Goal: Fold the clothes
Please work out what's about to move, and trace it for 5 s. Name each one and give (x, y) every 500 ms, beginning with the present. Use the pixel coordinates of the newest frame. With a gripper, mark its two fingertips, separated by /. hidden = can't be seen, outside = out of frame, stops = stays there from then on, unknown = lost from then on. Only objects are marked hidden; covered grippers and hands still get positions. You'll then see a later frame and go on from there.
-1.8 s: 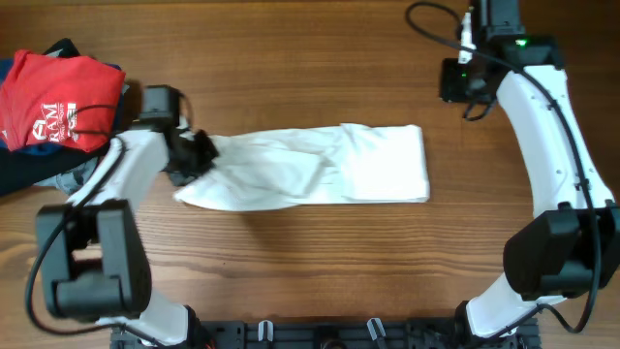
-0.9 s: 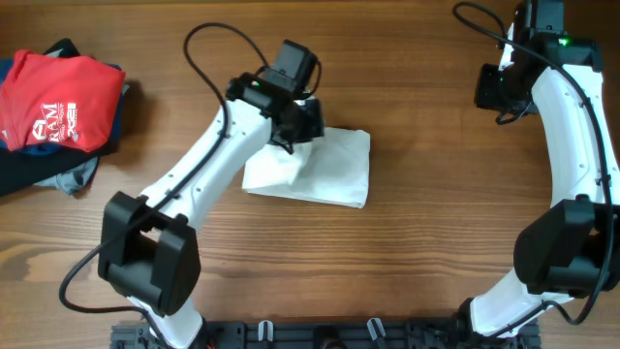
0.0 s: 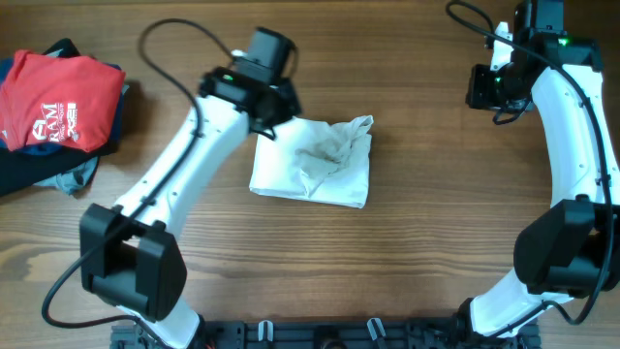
white garment: (313, 161) (313, 161) (314, 162) (315, 170) (331, 175) (326, 178) (329, 179) (247, 131) (128, 69) (88, 86) (56, 99)
robot's left gripper: (284, 113)/(289, 111) (342, 207)/(342, 207) (267, 105)/(268, 105) (261, 158)/(264, 156) (279, 220)/(279, 220) (284, 122)/(317, 114) (306, 143)/(334, 138) (293, 126)/(293, 126) (73, 29)/(73, 29) outside outside
robot's right gripper: (469, 99)/(485, 101) (465, 96)/(481, 98) (423, 103)/(434, 102) (362, 167)/(372, 164) (387, 106)/(397, 103) (408, 86)/(423, 83) (434, 83)/(450, 82) (442, 82)/(458, 82) (447, 84)/(463, 84) (445, 88)/(462, 88) (441, 92)/(460, 92)

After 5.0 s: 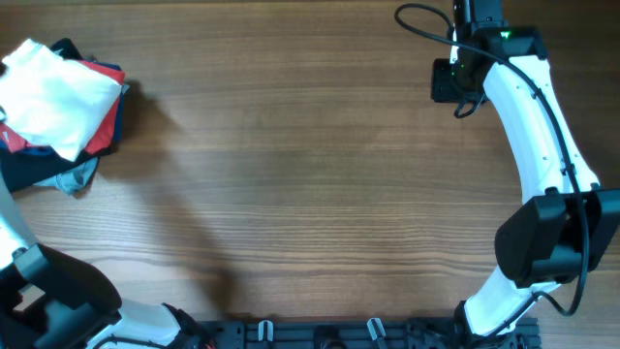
white garment: (56, 99) (46, 104) stops
robot's left gripper: outside (26, 71)/(39, 50) (25, 7)/outside (236, 113)/(283, 108) (205, 106)/(264, 109) (119, 164)/(176, 150) (117, 216)/(177, 203) stops
robot's right gripper: (441, 92)/(460, 92) (443, 110)/(461, 111) (424, 100)/(468, 104) (462, 98)/(507, 114) (472, 148)/(522, 161) (469, 168)/(520, 178) (463, 170)/(512, 182) (446, 146)/(494, 141) (446, 169)/(503, 160) (439, 181)/(492, 175) (439, 181)/(492, 175)

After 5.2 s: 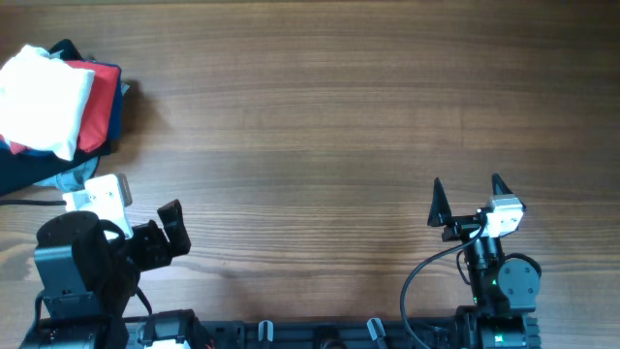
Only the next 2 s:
robot's left gripper: (117, 217)/(177, 204) (132, 225)/(186, 213) (149, 188)/(200, 184) (149, 188)/(200, 184) unknown

